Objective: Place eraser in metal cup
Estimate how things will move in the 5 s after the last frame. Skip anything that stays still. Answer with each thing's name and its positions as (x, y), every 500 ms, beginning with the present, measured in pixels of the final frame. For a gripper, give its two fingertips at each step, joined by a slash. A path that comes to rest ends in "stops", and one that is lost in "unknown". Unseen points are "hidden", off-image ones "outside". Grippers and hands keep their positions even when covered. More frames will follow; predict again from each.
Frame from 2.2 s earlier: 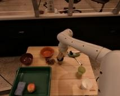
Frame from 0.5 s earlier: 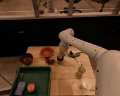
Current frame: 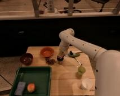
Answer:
robot's right gripper: (62, 55)/(61, 54) (62, 55)/(61, 54) (61, 55)/(60, 55) (60, 57)/(59, 56) (60, 58)/(58, 57) (63, 60)/(56, 55) (65, 61)/(56, 54) stops

